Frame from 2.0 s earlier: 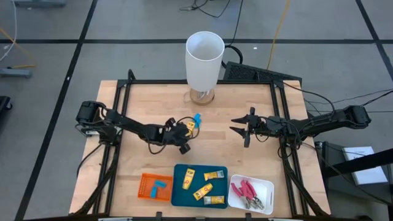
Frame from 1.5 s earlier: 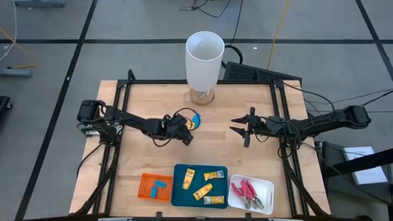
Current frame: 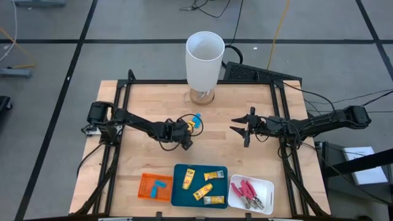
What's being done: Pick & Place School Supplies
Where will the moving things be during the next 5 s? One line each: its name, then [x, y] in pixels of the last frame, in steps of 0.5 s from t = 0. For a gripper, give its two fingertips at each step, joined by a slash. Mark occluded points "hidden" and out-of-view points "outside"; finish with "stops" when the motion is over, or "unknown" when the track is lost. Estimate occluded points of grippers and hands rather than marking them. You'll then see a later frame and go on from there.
yellow glue tube: [189, 130] [192, 133] [194, 136] [196, 158] [195, 176] [194, 179] [194, 179] stops
robot's left gripper: [176, 131]/[183, 138] [182, 132]/[185, 137] [186, 134]/[189, 139] [195, 154]/[195, 161] [192, 173]/[189, 180] [191, 175]/[188, 182] [191, 175]/[189, 182] [193, 173]/[190, 181] [194, 170]/[189, 183] [190, 139]/[192, 150] [193, 127]/[196, 135]

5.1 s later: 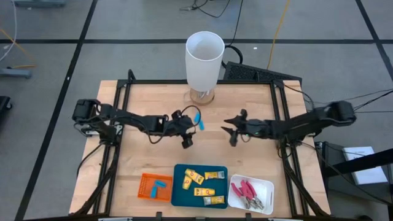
robot's right gripper: [222, 126]/[224, 121] [201, 131]/[206, 123] [201, 129]/[205, 123] [203, 128]/[204, 125] [204, 126]/[204, 124] [206, 127]/[207, 124] [201, 128]/[202, 126] stops

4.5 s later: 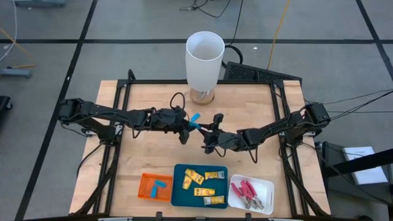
blue eraser: [194, 125] [195, 125] [195, 125] [187, 146] [167, 173] [156, 183] stops
robot's left gripper: [194, 125]/[196, 128] [195, 125]/[196, 127] [194, 123]/[195, 124] [188, 145]/[188, 146] [170, 178]/[170, 179] [156, 188]/[156, 190] [156, 182]/[156, 186] [168, 176]/[168, 181] [190, 126]/[192, 130] [191, 113]/[196, 122] [191, 114]/[196, 121]
robot's right gripper: [198, 127]/[199, 125] [199, 128]/[200, 125] [203, 133]/[206, 124] [218, 129]/[221, 121] [227, 127]/[228, 119] stops

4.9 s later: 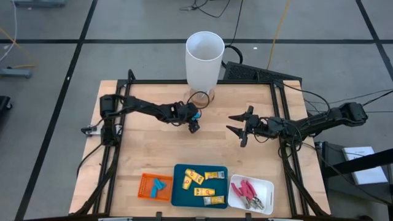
blue eraser: [195, 116] [195, 115] [196, 117] [186, 138] [164, 168] [155, 177] [150, 181] [147, 188] stops
robot's left gripper: [192, 114]/[197, 121] [192, 116]/[195, 121] [196, 116]/[197, 118] [188, 132]/[188, 135] [165, 168]/[164, 171] [153, 184]/[152, 187] [153, 180]/[152, 185] [153, 179]/[152, 186] [153, 170]/[150, 178] [137, 140]/[134, 148] [153, 137]/[151, 146]
robot's right gripper: [226, 125]/[228, 117] [226, 125]/[228, 118] [226, 126]/[228, 118] [226, 126]/[228, 118] [226, 126]/[228, 118] [226, 126]/[228, 118] [226, 126]/[228, 118] [226, 126]/[228, 118] [230, 132]/[230, 123] [241, 141]/[239, 133] [243, 145]/[241, 137]

